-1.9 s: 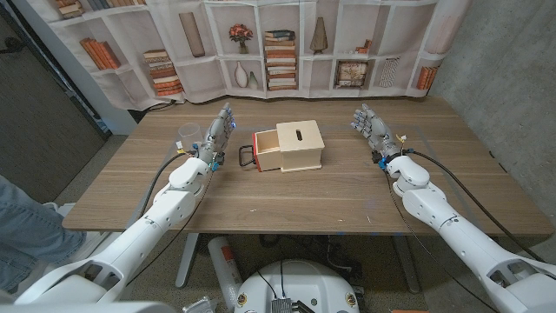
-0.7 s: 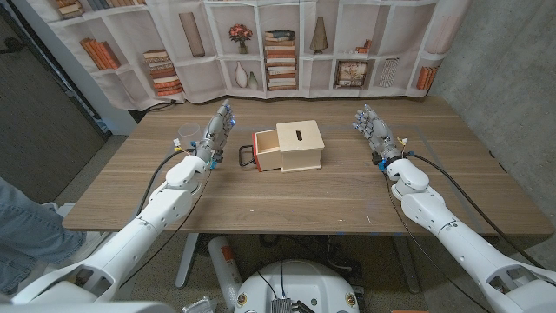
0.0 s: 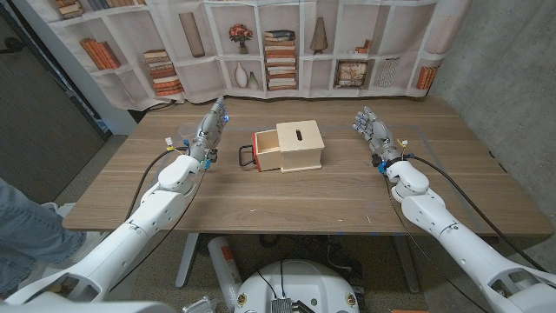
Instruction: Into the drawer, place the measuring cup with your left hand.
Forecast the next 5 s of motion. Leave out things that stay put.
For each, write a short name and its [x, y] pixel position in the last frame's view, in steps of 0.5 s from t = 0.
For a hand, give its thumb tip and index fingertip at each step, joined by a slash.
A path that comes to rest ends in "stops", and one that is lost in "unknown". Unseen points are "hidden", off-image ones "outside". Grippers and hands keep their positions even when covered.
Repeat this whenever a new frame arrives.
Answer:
left robot hand: [218, 103]/[222, 97] [211, 102]/[216, 97] [207, 100]/[211, 95] [202, 99]/[206, 94] [196, 98]/[201, 93] [191, 98]/[196, 92] [184, 97]/[190, 92] [177, 96]/[181, 91] [169, 95]/[172, 90] [162, 95]/[165, 90] [155, 96]/[158, 91]

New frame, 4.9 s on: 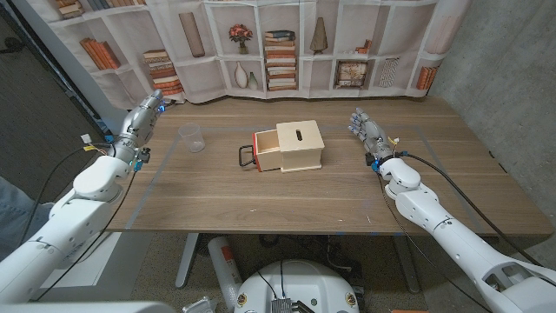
left robot hand: [156, 96]/[159, 90] [152, 97]/[154, 91] [154, 99]/[154, 94] [160, 98]/[155, 96] [163, 102]/[153, 99] [164, 105]/[151, 102] [162, 108]/[148, 106] [167, 112]/[150, 109] [172, 117]/[151, 113] [177, 118]/[155, 113] [184, 118]/[159, 111]

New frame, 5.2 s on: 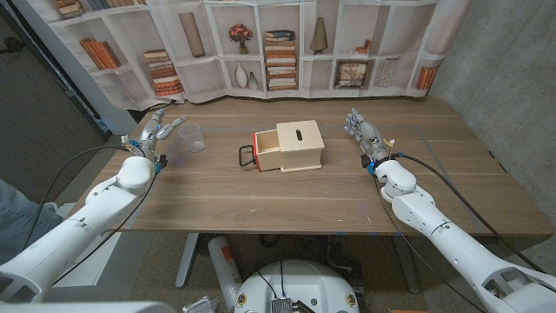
clear plastic measuring cup: [192, 137] [192, 137] [192, 137] [192, 137] [192, 137] [195, 136] [195, 136] [195, 132] [195, 130] stops
left robot hand: [187, 117]/[162, 110] [193, 120]/[168, 112] [197, 125]/[174, 118] [200, 127]/[177, 121] [204, 129]/[181, 124] [205, 130]/[188, 126] [204, 130]/[190, 123] [201, 132]/[191, 123] [199, 131]/[190, 122] stops

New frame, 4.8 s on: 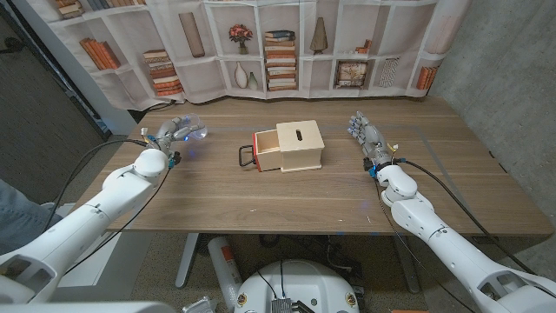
clear plastic measuring cup: [194, 127] [196, 124] [200, 123] [202, 121] [204, 118] [207, 115] [212, 113] [218, 111] [224, 110] [230, 110] [236, 111]
left robot hand: [195, 129]/[189, 119] [199, 125]/[191, 117] [203, 124]/[195, 115] [204, 122]/[198, 113] [205, 119]/[199, 110] [208, 116]/[203, 107] [212, 114]/[209, 105] [217, 113]/[214, 102] [223, 111]/[220, 99] [230, 111]/[226, 99] [235, 112]/[231, 100]
right robot hand: [359, 111]/[352, 117] [361, 111]/[354, 116] [362, 110]/[355, 116] [362, 110]/[355, 116] [364, 110]/[357, 116] [366, 111]/[359, 117] stops

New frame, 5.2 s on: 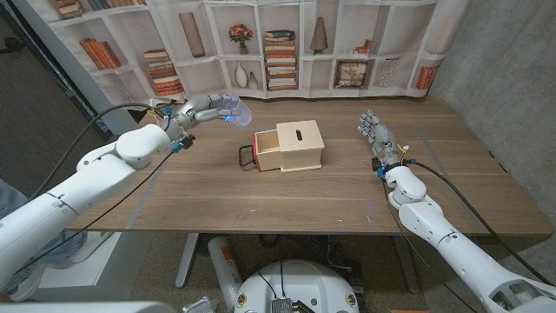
clear plastic measuring cup: [238, 111] [243, 114] [248, 116] [252, 118] [256, 120] [259, 122] [261, 126] [263, 129] [265, 131] [266, 134] [266, 137]
left robot hand: [237, 113]/[233, 100] [242, 116]/[238, 103] [248, 119]/[242, 104] [252, 120]/[247, 106] [256, 121]/[252, 107] [260, 123]/[257, 109] [265, 128]/[261, 112] [269, 131]/[264, 115] [270, 134]/[265, 117] [271, 137]/[268, 121] [273, 139]/[269, 124]

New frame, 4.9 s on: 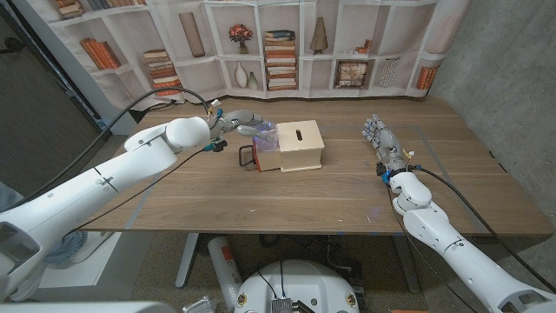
left robot hand: [273, 139]/[268, 123] [274, 140]/[269, 124] [274, 141]/[269, 124] [274, 142]/[269, 125] [273, 142]/[269, 125] [273, 143]/[269, 124] [273, 142]/[268, 123] [273, 141]/[267, 122] [274, 139]/[267, 120] [272, 133]/[265, 115] [271, 127]/[262, 110]

